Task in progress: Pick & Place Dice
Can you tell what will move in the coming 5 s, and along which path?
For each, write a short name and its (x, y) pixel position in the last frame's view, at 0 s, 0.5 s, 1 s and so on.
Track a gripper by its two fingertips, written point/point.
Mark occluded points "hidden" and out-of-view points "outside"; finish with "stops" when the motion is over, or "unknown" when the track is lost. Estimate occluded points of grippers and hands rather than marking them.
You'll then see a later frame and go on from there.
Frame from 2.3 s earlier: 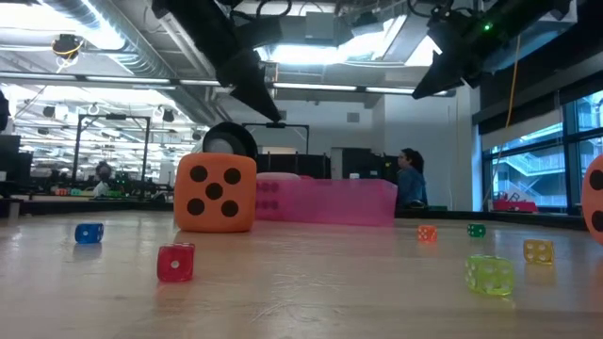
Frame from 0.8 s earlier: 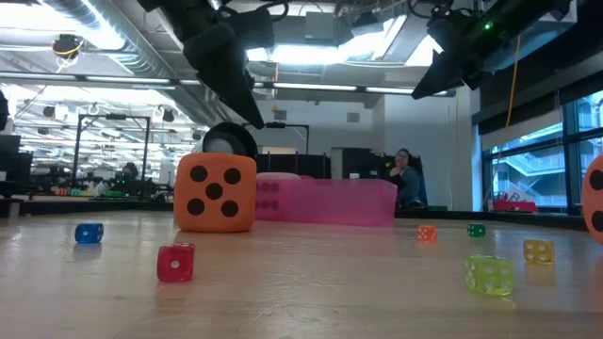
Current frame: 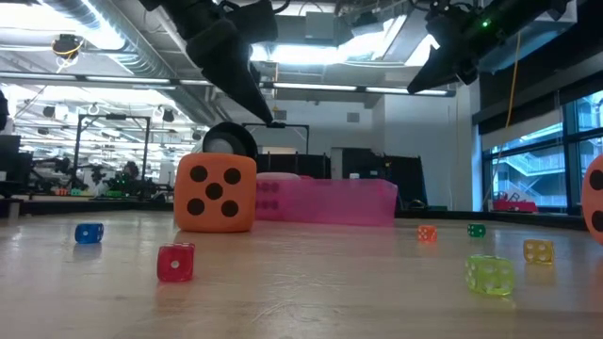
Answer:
large orange foam die: (215, 192) (215, 192) (215, 192) (215, 192) (213, 192) (226, 188) (239, 185) (252, 181) (312, 129) (335, 139) (335, 165)
robot's left gripper: (270, 120)/(265, 118) (267, 123)/(262, 120) (250, 134)/(243, 128) (238, 139)/(233, 129) (228, 170)/(224, 168) (227, 174)/(220, 174) (229, 170)/(231, 173) (257, 160)/(258, 160) (318, 94)/(323, 96) (338, 111)/(338, 116) (328, 153)/(329, 164)

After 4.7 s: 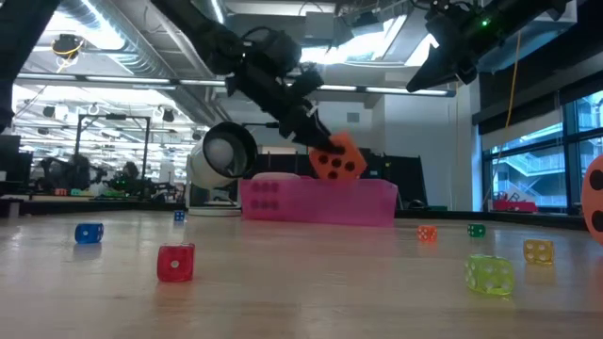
large orange foam die: (338, 159) (332, 169) (330, 173) (330, 173) (329, 175) (328, 178) (332, 199) stops
robot's left gripper: (334, 137)/(334, 146) (327, 152)/(328, 165) (324, 155)/(328, 166) (324, 155)/(327, 167) (324, 154)/(327, 167) (328, 153)/(330, 166) (330, 148)/(334, 161) (308, 124)/(315, 126) (263, 81)/(265, 77) (247, 85)/(250, 80) (243, 83)/(252, 82)
robot's right gripper: (407, 90)/(407, 91) (386, 98)/(386, 98) (364, 125)/(365, 124) (356, 133)/(359, 132) (334, 145)/(337, 145) (329, 152)/(329, 152) (335, 164)/(335, 164) (351, 139)/(351, 139) (367, 82)/(367, 82) (398, 112)/(393, 118) (434, 135)/(421, 139)

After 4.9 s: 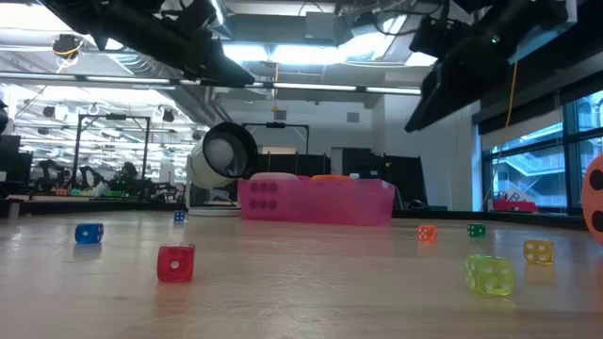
large orange foam die: (595, 200) (595, 200) (595, 200) (598, 200) (601, 198) (601, 196) (595, 199) (533, 168) (470, 137) (407, 105) (363, 143)
robot's right gripper: (417, 130)/(408, 132) (499, 70)/(466, 102) outside/(589, 129) outside outside outside outside outside outside/(590, 171) (411, 116)/(398, 96) (339, 151)/(343, 135)

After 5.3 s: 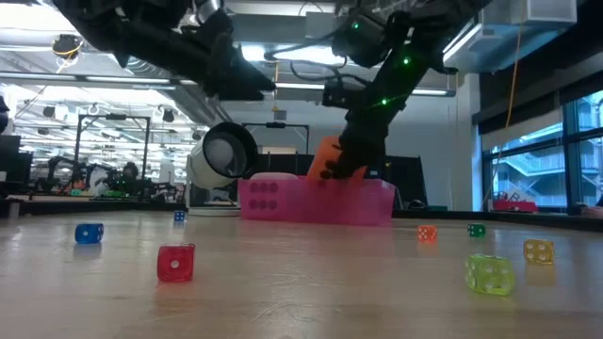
large orange foam die: (337, 165) (329, 166) (319, 160) (319, 164) (322, 168) (323, 170) (323, 171) (324, 171) (325, 170) (318, 164) (320, 167)
robot's left gripper: (262, 94)/(273, 87) (289, 96)/(296, 92) (298, 106)/(300, 105) (308, 108)/(308, 108) (327, 127)/(327, 127) (320, 140)/(320, 140) (317, 144)/(317, 144) (317, 145)/(317, 145) (315, 129)/(315, 129) (318, 122)/(318, 122) (316, 125)/(316, 125)
robot's right gripper: (334, 177)/(340, 157) (326, 174)/(333, 161) (314, 167)/(325, 159) (315, 168)/(326, 164) (319, 171)/(332, 168) (316, 169)/(329, 166) (315, 168)/(329, 166) (316, 170)/(330, 168) (320, 171)/(330, 167) (312, 164)/(325, 162) (312, 165)/(325, 162)

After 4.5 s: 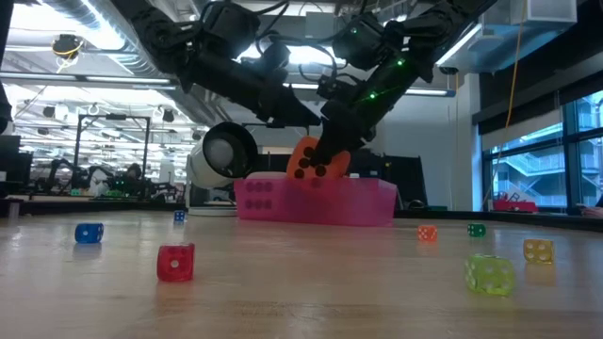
large orange foam die: (318, 164) (320, 167) (321, 170) (322, 173) (319, 173) (315, 175) (314, 183) (312, 192) (311, 197) stops
robot's left gripper: (318, 122)/(318, 122) (316, 125)/(316, 125) (320, 124)/(320, 124) (319, 145)/(319, 145) (323, 139)/(323, 139) (318, 153)/(318, 153) (316, 157)/(316, 157) (310, 167)/(310, 167) (311, 159)/(311, 159) (298, 124)/(298, 124) (278, 95)/(278, 95)
robot's right gripper: (312, 164)/(325, 162) (312, 165)/(325, 162) (308, 161)/(322, 159) (312, 166)/(326, 166) (306, 160)/(320, 161) (306, 160)/(320, 161) (304, 158)/(318, 159) (303, 152)/(317, 152) (325, 145)/(336, 147) (363, 154)/(372, 157) (417, 133)/(425, 127)

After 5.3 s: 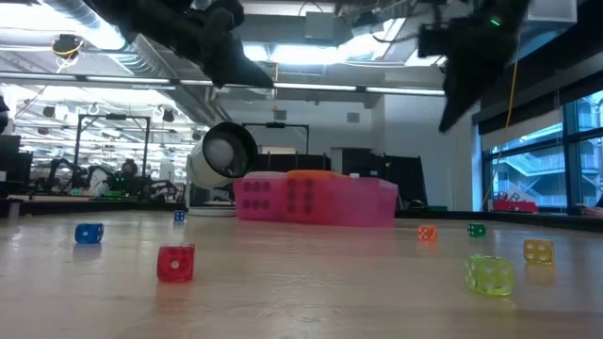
small dark green die: (476, 231) (476, 231) (476, 231) (476, 231) (476, 231) (475, 230) (472, 229) (466, 225) (453, 216) (374, 133) (364, 145)
robot's right gripper: (446, 127)/(442, 134) (438, 137)/(416, 152) (436, 174)/(419, 174) (466, 212)/(454, 214) (484, 218)/(469, 219) (484, 241)/(471, 237) (475, 238)/(467, 236) (470, 236)/(465, 235) (447, 222)/(444, 221) (368, 138)/(369, 137) (358, 150)/(360, 150)

